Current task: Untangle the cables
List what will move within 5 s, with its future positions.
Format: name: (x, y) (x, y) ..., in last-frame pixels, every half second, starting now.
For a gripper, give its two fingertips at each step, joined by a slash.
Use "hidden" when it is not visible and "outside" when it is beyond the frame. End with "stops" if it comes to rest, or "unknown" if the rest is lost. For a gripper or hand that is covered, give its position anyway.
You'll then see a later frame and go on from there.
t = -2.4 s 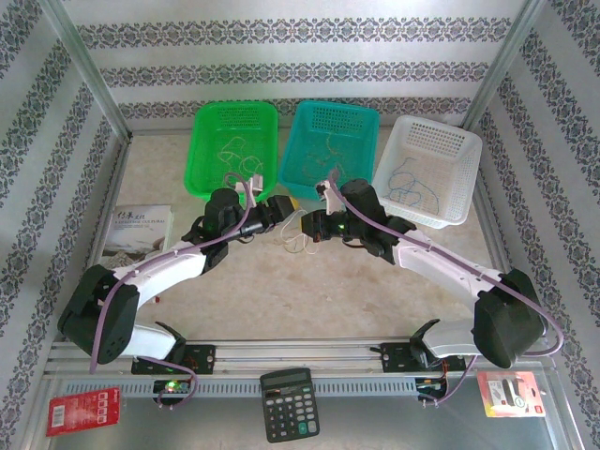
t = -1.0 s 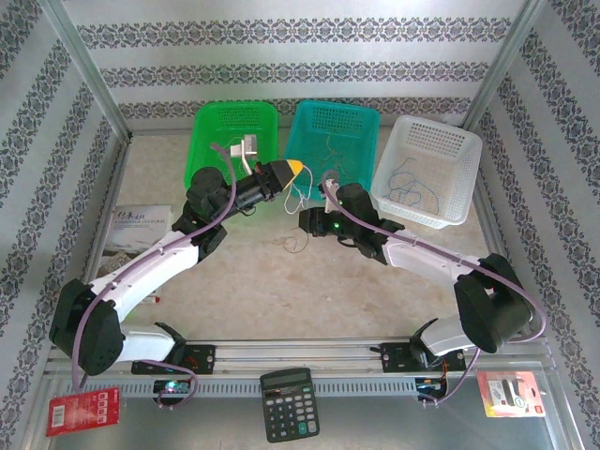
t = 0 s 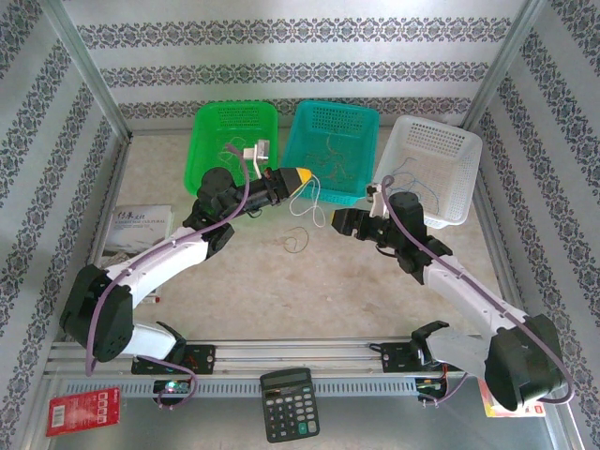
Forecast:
white cable: (309, 202) (307, 200) (311, 195) (309, 180) (298, 162) (277, 143) (255, 141) (233, 138) (225, 149) (226, 169) (226, 172)
robot's left gripper: (310, 174)/(310, 174) (310, 171)/(310, 171) (309, 171)/(309, 171) (296, 124)/(296, 124) (267, 91)/(267, 91) (222, 56)/(222, 56) (211, 70)/(211, 70) (211, 80)/(211, 80) (214, 107)/(221, 92) (211, 122)/(223, 105) (218, 167)/(232, 152)
robot's right gripper: (331, 215)/(345, 217) (322, 210)/(333, 213) (318, 212)/(321, 213) (323, 223)/(324, 223) (322, 228)/(325, 229) (326, 213)/(337, 217) (339, 210)/(352, 214) (339, 213)/(353, 217) (326, 222)/(341, 225) (309, 230)/(326, 231) (292, 234)/(306, 234)

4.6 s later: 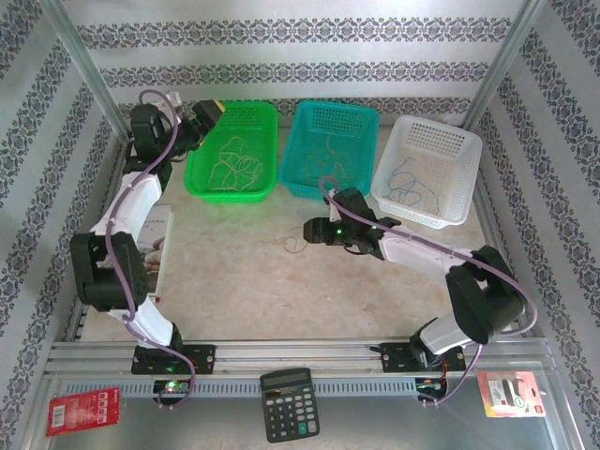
thin orange cable: (296, 241) (296, 241) (296, 241) (294, 229) (291, 217) (289, 207) (289, 206) (291, 203) (296, 196) (296, 195) (299, 190)
robot's left gripper: (210, 126)/(222, 109) (219, 173)/(234, 158) (220, 177)/(236, 162) (222, 184)/(238, 169) (238, 195)/(253, 181) (266, 203)/(277, 188) (285, 207)/(295, 194) (292, 205)/(299, 195) (293, 204)/(300, 194) (299, 201)/(303, 193) (305, 193)/(305, 193)
robot's right gripper: (306, 232)/(322, 232) (290, 235)/(304, 235) (290, 243)/(299, 242) (293, 239)/(294, 239) (290, 215)/(290, 215) (291, 207)/(291, 207) (290, 206)/(291, 206) (294, 201)/(294, 201) (297, 195)/(297, 195) stops

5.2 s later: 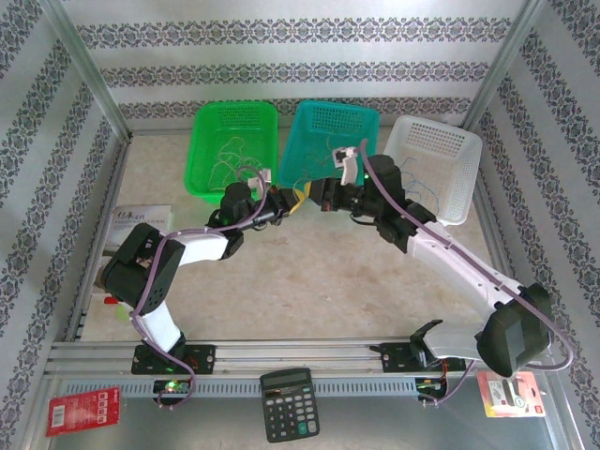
thin orange cable: (301, 188) (321, 187) (327, 158) (331, 143) (331, 149) (332, 157) stops
robot's left gripper: (304, 196)/(304, 196) (296, 210)/(296, 210) (291, 207)/(296, 199) (280, 202)/(293, 191) (275, 202)/(291, 192) (246, 189)/(271, 185) (171, 186)/(208, 181) (159, 217)/(195, 211) (169, 219)/(202, 216) (176, 204)/(208, 204) (179, 207)/(211, 208)
robot's right gripper: (306, 187)/(306, 187) (342, 164)/(343, 164) (340, 129)/(340, 129) (336, 116)/(341, 119) (330, 123)/(350, 131) (344, 146)/(372, 151) (374, 189)/(408, 191) (391, 211)/(425, 213) (388, 207)/(421, 207) (391, 199)/(425, 201) (394, 197)/(427, 200)

